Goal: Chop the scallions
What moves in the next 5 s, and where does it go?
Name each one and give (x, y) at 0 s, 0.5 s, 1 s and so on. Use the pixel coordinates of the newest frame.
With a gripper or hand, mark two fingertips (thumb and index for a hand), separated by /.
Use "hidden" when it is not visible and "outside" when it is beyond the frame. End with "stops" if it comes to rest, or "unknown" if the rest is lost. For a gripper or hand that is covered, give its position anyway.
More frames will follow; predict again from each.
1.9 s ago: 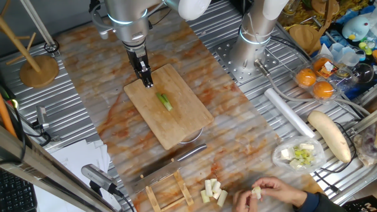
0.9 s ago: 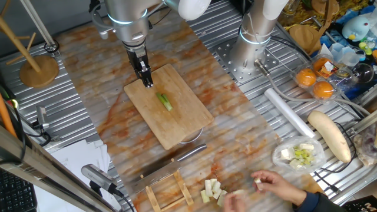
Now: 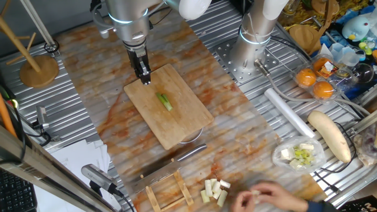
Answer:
robot gripper: (145, 82)/(147, 84) (139, 84)/(141, 87) (135, 110)/(137, 113) (134, 120)/(136, 124) (133, 120)/(135, 125) (133, 120)/(135, 125) (140, 137)/(143, 141) (151, 160)/(154, 165) (157, 170)/(160, 175) (159, 172)/(162, 177) (160, 174)/(163, 179)
hand on the left: (253, 197)/(250, 193) (252, 197)/(250, 193) (253, 197)/(251, 193) (253, 197)/(251, 193) (259, 202)/(257, 198) (265, 205)/(260, 200) outside outside outside (256, 208)/(248, 207) (257, 208)/(248, 207)
hand on the right: (256, 197)/(250, 189) (310, 159)/(307, 147) (309, 142)/(305, 134) (312, 156)/(309, 151) (295, 186)/(290, 179) (271, 192)/(264, 184) (264, 187)/(257, 180) (263, 182)/(257, 175) (260, 182)/(258, 176) (258, 184)/(258, 179) (257, 184)/(257, 180)

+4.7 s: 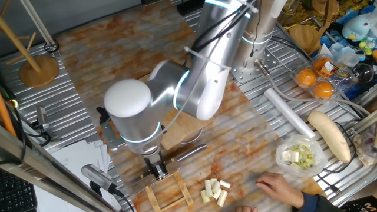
steel kitchen knife: (167, 170) (167, 170) (167, 170) (167, 170) (167, 170) (166, 169) (166, 169) (163, 154) (160, 129) (156, 102) (156, 101)
robot gripper: (160, 173)/(163, 178) (161, 174)/(164, 180) (161, 176)/(164, 181) (162, 176)/(164, 181) (162, 177)/(164, 181) (162, 178)/(164, 181) (162, 177)/(163, 180) (158, 163)/(160, 166) (155, 139)/(157, 141) (153, 111)/(154, 114) (153, 111)/(154, 114)

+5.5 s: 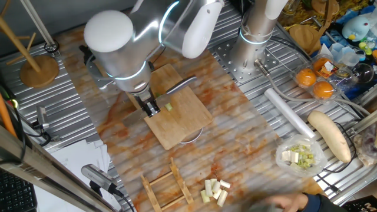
steel kitchen knife: (157, 101) (158, 102) (158, 94) (162, 95) (168, 94) (171, 97) stops
grey cloth: (264, 207) (273, 196) (269, 201) hidden hidden hidden hidden hidden hidden hidden hidden
robot gripper: (152, 112)/(154, 115) (153, 109)/(154, 112) (157, 100)/(159, 103) (160, 100)/(161, 103) (166, 98)/(168, 101) (169, 101)/(171, 104) (172, 103)/(174, 106) (174, 105)/(175, 108) (172, 105)/(174, 108) stops
hand on the left: outside (278, 197)/(266, 199) (269, 206)/(257, 203) outside outside outside (266, 192)/(261, 183) (270, 191)/(268, 186) (263, 189)/(261, 186) (261, 187)/(258, 185) (258, 186)/(255, 184)
hand on the right: (272, 203)/(265, 201) (284, 195)/(277, 184) (280, 200)/(273, 191) (271, 199)/(260, 202) (268, 191)/(262, 197) (270, 189)/(266, 188) (271, 188)/(270, 178) (271, 188)/(267, 179) (269, 191)/(265, 184) (271, 185)/(268, 181) (293, 172)/(291, 165)

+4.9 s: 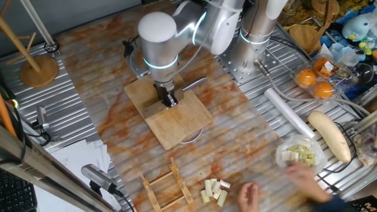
hand on the left: (256, 185)/(253, 184) (266, 188)/(263, 185) (272, 191)/(266, 187) (269, 190)/(263, 186) (258, 188)/(256, 181) (275, 196)/(277, 185) stops
hand on the right: (289, 173)/(287, 166) (308, 167)/(303, 159) outside outside (267, 197)/(266, 187) (268, 199)/(263, 194) stops

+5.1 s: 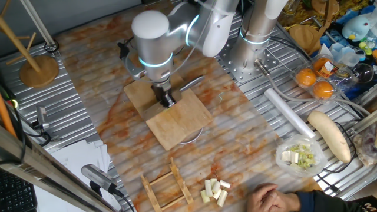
robot gripper: (170, 103)/(171, 106) (166, 112)/(167, 115) (167, 100)/(169, 103) (167, 99)/(169, 102) (165, 102)/(167, 105) (164, 104)/(166, 107) (164, 106)/(166, 109) stops

